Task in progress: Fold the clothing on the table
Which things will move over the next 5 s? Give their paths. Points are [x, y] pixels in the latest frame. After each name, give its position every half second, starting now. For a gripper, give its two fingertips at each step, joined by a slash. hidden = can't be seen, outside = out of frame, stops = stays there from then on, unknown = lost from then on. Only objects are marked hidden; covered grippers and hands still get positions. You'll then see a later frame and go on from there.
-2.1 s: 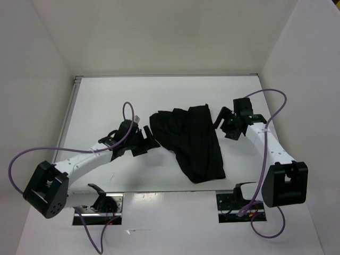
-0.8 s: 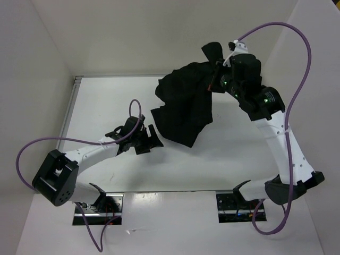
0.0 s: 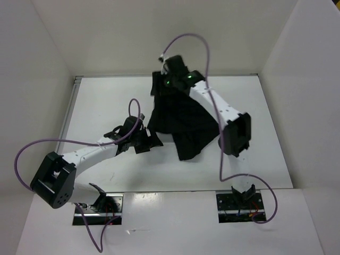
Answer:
robot's left gripper: [150, 149]/[162, 144] [141, 133]/[153, 128] [131, 115]/[142, 113] [137, 120]/[146, 119] [145, 122]/[145, 122] [162, 108]/[162, 108] [152, 108]/[152, 108] [149, 119]/[149, 119] [143, 125]/[143, 125] stops
robot's right gripper: [152, 94]/[161, 93] [172, 105]/[183, 104] [178, 135]/[189, 136] [179, 138]/[190, 139] [179, 138]/[190, 139] [194, 131]/[204, 135] [193, 133]/[202, 137] [210, 101]/[221, 104] [196, 138]/[205, 143] [192, 146]/[200, 153] [187, 160]/[194, 166]

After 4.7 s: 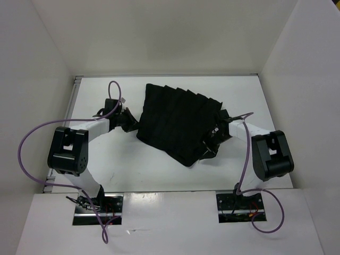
black pleated skirt: [179, 121] [177, 119] [176, 118] [177, 120] [177, 120] [177, 120] [176, 115] [175, 118] [174, 121] [176, 112] [178, 102]
robot's left gripper: [142, 126]/[142, 126] [141, 123]/[141, 123] [146, 132]/[146, 132] [149, 135]/[149, 135] [148, 135]/[148, 135] [146, 130]/[146, 130] [147, 133]/[147, 133] [145, 143]/[145, 143] [145, 144]/[145, 144] [146, 144]/[146, 144] [148, 112]/[148, 112]
robot's right gripper: [192, 151]/[199, 158] [189, 163]/[189, 163] [206, 127]/[206, 127] [206, 137]/[213, 141] [205, 152]/[213, 155] [206, 154]/[206, 154] [218, 128]/[218, 128] [216, 136]/[226, 141] [208, 148]/[217, 152] [209, 146]/[209, 146] [214, 100]/[214, 100]

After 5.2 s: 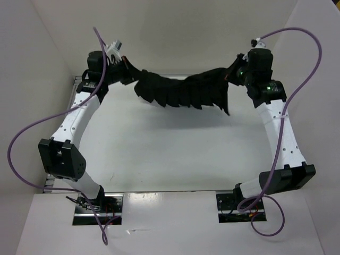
black pleated skirt: [185, 90] [187, 117] [168, 147] [178, 114] [181, 94] [176, 132] [176, 124] [176, 123] [175, 126] [173, 126] [171, 123]
robot's left gripper: [146, 76]/[146, 76] [146, 107]/[146, 107] [142, 101]/[142, 101] [150, 88]/[150, 88] [149, 100]/[149, 100] [149, 146]/[149, 146] [143, 134]/[143, 134] [145, 123]/[145, 123] [137, 133]/[137, 133] [142, 118]/[142, 118] [136, 106]/[143, 94]
robot's right gripper: [223, 72]/[223, 72] [222, 97]/[222, 97] [214, 98]/[214, 98] [209, 80]/[209, 80] [207, 91]/[207, 91] [207, 149]/[207, 149] [211, 128]/[211, 128] [210, 120]/[210, 120] [214, 134]/[214, 134] [209, 116]/[209, 116] [208, 87]/[216, 93]

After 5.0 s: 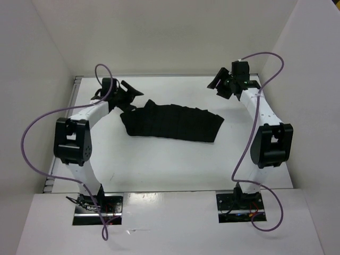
black pleated skirt: [171, 123] [171, 123] [171, 123] [171, 123] [171, 123] [172, 123] [171, 123] [168, 125] [161, 135] stops
robot's left gripper: [136, 106]/[143, 94] [127, 132]/[138, 122] [135, 118]/[144, 112] [137, 122]/[145, 117] [134, 126]/[141, 121] [141, 125]/[141, 125] [140, 115]/[140, 115] [136, 122]/[136, 122] [133, 143]/[143, 137] [135, 155]/[139, 152] [136, 156]/[138, 154]
robot's right gripper: [208, 87]/[216, 93] [194, 111]/[204, 114] [190, 120]/[198, 122] [193, 120]/[202, 123] [193, 121]/[202, 124] [200, 121]/[209, 124] [208, 120]/[213, 122] [208, 121]/[209, 122] [208, 121]/[210, 122] [185, 124]/[191, 125] [183, 129]/[189, 130]

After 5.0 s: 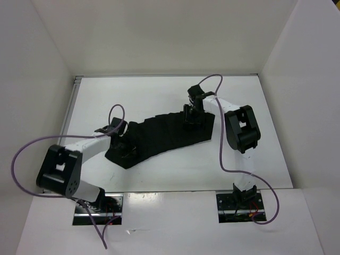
black pleated skirt: [161, 137] [171, 131] [176, 128] [176, 127] [181, 127] [183, 128] [184, 128] stops
robot's left gripper: [135, 156]/[137, 155] [142, 127]/[146, 125] [125, 130]/[139, 122] [121, 132]/[133, 124] [134, 126]/[142, 121] [145, 130]/[145, 130] [145, 128]/[145, 128] [162, 123]/[162, 123] [175, 123]/[175, 123] [170, 120]/[170, 120] [181, 119]/[181, 119]
robot's right gripper: [183, 128]/[189, 129] [189, 138]/[195, 139] [195, 124]/[201, 125] [195, 121]/[201, 122] [195, 122]/[201, 123] [193, 122]/[200, 123] [183, 125]/[183, 125] [172, 133]/[172, 133] [164, 132]/[165, 132] [198, 114]/[203, 117] [204, 127]/[208, 130]

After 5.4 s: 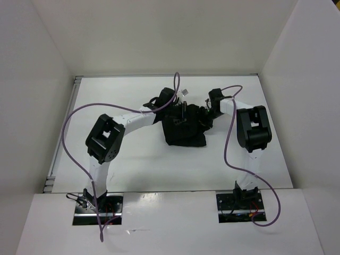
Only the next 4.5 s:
black pleated skirt: [186, 126] [187, 127] [187, 127] [187, 126] [187, 126] [189, 126] [192, 127] [195, 128] [195, 130] [180, 126]
robot's left gripper: [196, 125]/[196, 125] [198, 119]/[209, 115] [175, 105]/[187, 100] [163, 119]/[175, 113] [160, 121]/[172, 114] [160, 121]/[173, 115] [164, 120]/[176, 114] [177, 110]/[182, 109] [184, 126]/[184, 126] [164, 122]/[164, 122]
robot's right gripper: [192, 129]/[196, 131] [212, 116]/[216, 119] [202, 113]/[208, 116] [200, 119]/[200, 119] [210, 121]/[210, 121] [219, 125]/[219, 125] [221, 127]/[222, 127] [216, 115]/[221, 119] [203, 130]/[207, 133] [188, 125]/[192, 128]

